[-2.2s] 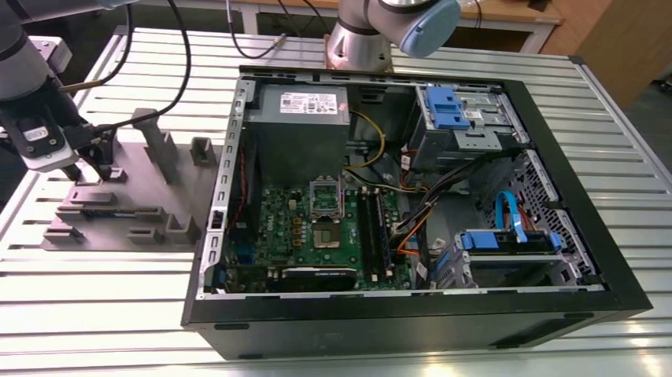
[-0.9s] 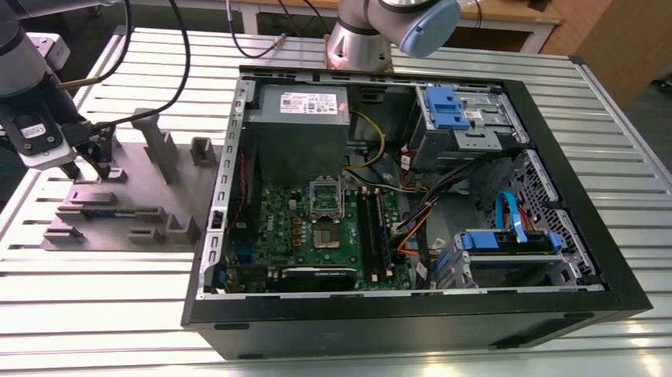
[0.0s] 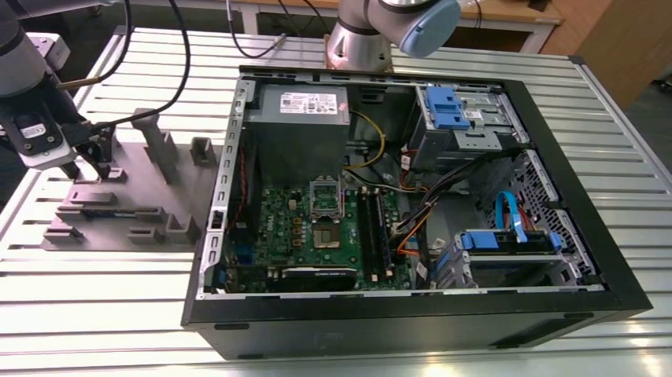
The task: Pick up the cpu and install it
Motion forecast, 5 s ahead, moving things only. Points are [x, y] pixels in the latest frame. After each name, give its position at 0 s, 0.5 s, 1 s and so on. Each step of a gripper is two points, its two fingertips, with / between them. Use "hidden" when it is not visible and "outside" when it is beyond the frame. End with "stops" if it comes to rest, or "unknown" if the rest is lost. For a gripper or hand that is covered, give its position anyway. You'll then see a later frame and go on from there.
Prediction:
silver square CPU: [87, 175] [86, 174] [85, 172] [84, 171] [82, 169] [81, 167] stops
gripper: [109, 180]/[82, 181] [108, 179]/[81, 180] [108, 178]/[81, 179] [107, 177]/[80, 178] [106, 176]/[79, 176] [104, 173]/[77, 174] stops

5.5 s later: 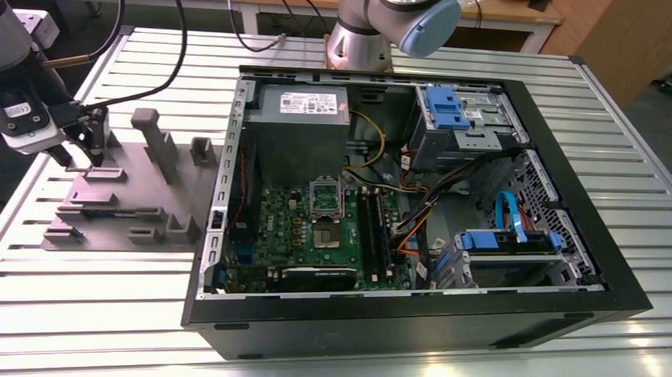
silver square CPU: [80, 162] [79, 161] [78, 160] [77, 159] [77, 158] [77, 157] [77, 156] [78, 155] [74, 150] [70, 144] [65, 137]
gripper: [102, 168]/[74, 169] [100, 166]/[72, 166] [100, 165]/[72, 166] [100, 165]/[71, 166] [100, 165]/[71, 166] [103, 165]/[74, 166] [103, 165]/[75, 165] [101, 161]/[72, 162] [97, 156]/[68, 157] [93, 150]/[63, 151] [88, 144]/[57, 144]

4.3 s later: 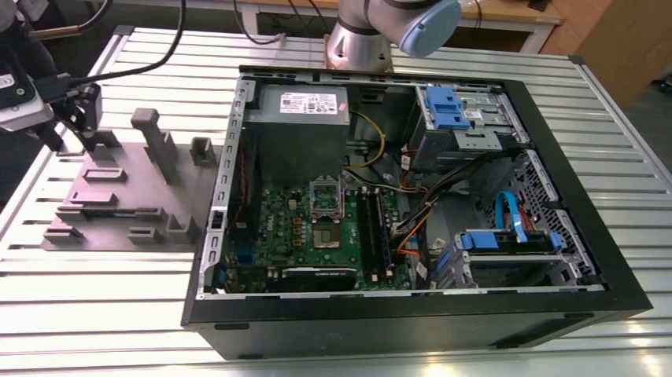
silver square CPU: [71, 147] [67, 139] [62, 132] [59, 129] [56, 126] [52, 120] [50, 117] [48, 114] stops
gripper: [94, 153]/[65, 153] [90, 146]/[59, 146] [85, 140]/[54, 140] [83, 137]/[52, 137] [81, 134]/[49, 134] [77, 128]/[45, 128] [72, 122]/[39, 122] stops

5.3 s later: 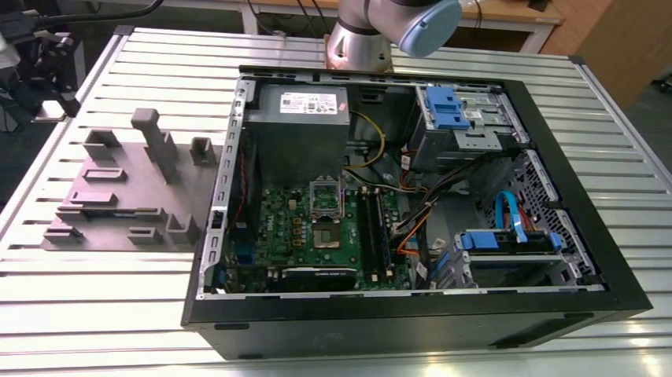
silver square CPU: [50, 112] [50, 112] [47, 107] [41, 99] [40, 98] [40, 96] [39, 94] [39, 92] [36, 88] [34, 84] [31, 79]
gripper: [77, 120]/[43, 120] [77, 120]/[44, 120] [74, 115]/[40, 115] [67, 107]/[32, 106] [64, 102]/[29, 102] [63, 101]/[28, 101] [65, 101]/[30, 101] [66, 101]/[30, 101] [63, 96]/[27, 96] [57, 88]/[20, 88] [56, 87]/[19, 87]

